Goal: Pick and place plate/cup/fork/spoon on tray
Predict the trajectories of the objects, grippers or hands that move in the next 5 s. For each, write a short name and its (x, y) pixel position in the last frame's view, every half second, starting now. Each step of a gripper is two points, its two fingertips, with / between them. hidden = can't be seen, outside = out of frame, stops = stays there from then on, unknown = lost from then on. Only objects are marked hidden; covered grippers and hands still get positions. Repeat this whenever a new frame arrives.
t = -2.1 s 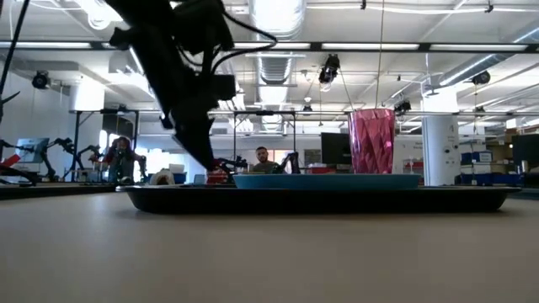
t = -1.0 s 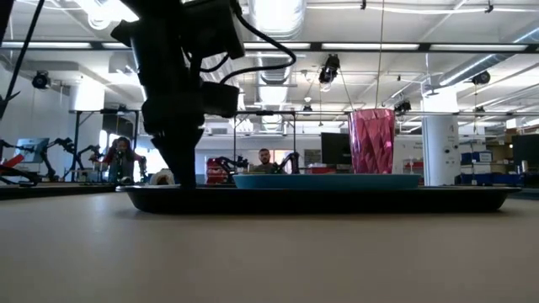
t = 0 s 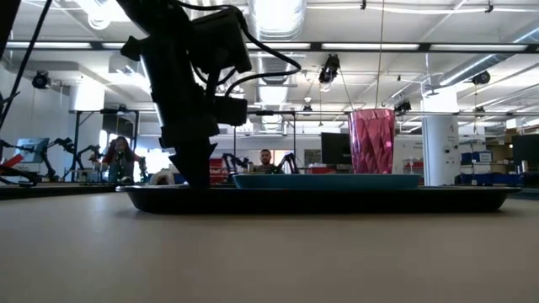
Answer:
robot's left gripper: (208, 199)/(208, 199) (210, 172)/(210, 172) (191, 189)/(191, 189) (189, 199)/(189, 199) (214, 195)/(214, 195) (198, 179)/(198, 179) (175, 186)/(175, 186) (168, 200)/(168, 200) (191, 196)/(191, 196) (203, 139)/(203, 139) (187, 74)/(187, 74)
robot's right gripper: outside outside outside outside outside outside outside outside outside outside (389, 32)/(389, 33)

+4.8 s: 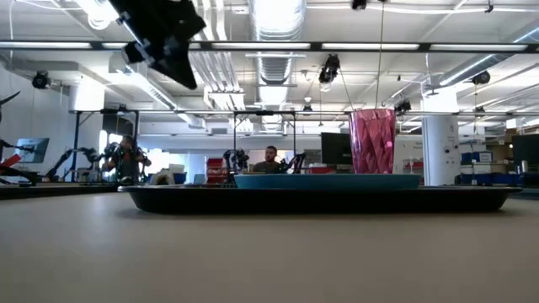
robot's left gripper: (195, 88)/(195, 88) (179, 87)/(179, 87) (178, 90)/(178, 90) (178, 90)/(178, 90) (178, 90)/(178, 90) (178, 90)/(178, 90) (177, 93)/(177, 93) (177, 94)/(177, 94) (179, 64)/(179, 64) (163, 42)/(163, 42) (159, 63)/(159, 63)
robot's right gripper: (354, 4)/(354, 4) (424, 73)/(424, 73) (488, 152)/(488, 152) (478, 168)/(478, 168) (477, 177)/(477, 177) (487, 201)/(487, 201) (503, 200)/(503, 200) (493, 184)/(493, 185) (385, 37)/(385, 37) outside outside

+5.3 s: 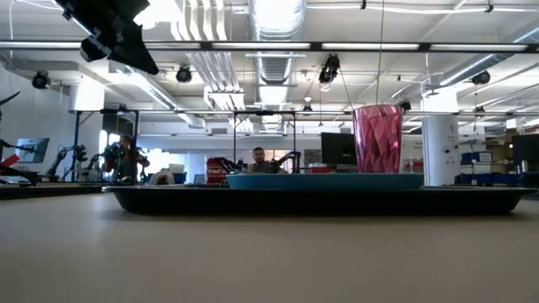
robot's left gripper: (158, 70)/(158, 70) (136, 37)/(136, 37) (115, 9)/(115, 9) outside (98, 3)/(98, 3) (97, 3)/(97, 3) (98, 8)/(98, 8) (96, 6)/(96, 6) (140, 91)/(140, 91) (140, 100)/(140, 100) (139, 55)/(139, 55)
robot's right gripper: outside outside outside outside outside outside (537, 52)/(537, 52) (500, 25)/(500, 25) (491, 57)/(491, 58) (476, 63)/(476, 63) outside

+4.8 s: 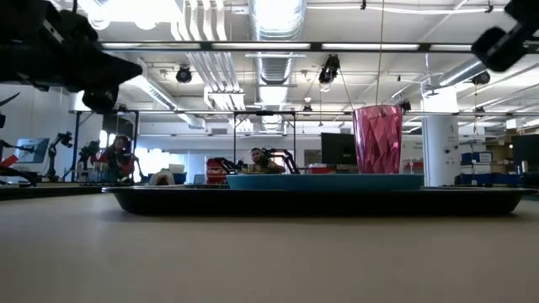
robot's left gripper: (141, 76)/(141, 76) (128, 48)/(128, 48) (126, 49)/(126, 49) (126, 48)/(126, 48) (126, 49)/(126, 49) (126, 49)/(126, 49) (126, 49)/(126, 49) (126, 49)/(126, 49) (126, 50)/(126, 50) (137, 68)/(137, 68) (131, 63)/(131, 63)
robot's right gripper: outside outside (523, 49)/(523, 49) (525, 86)/(524, 86) (482, 86)/(481, 86) (462, 67)/(461, 67) (447, 59)/(447, 59) (435, 50)/(435, 50) (463, 56)/(463, 56) (461, 63)/(461, 63) (461, 63)/(461, 63)

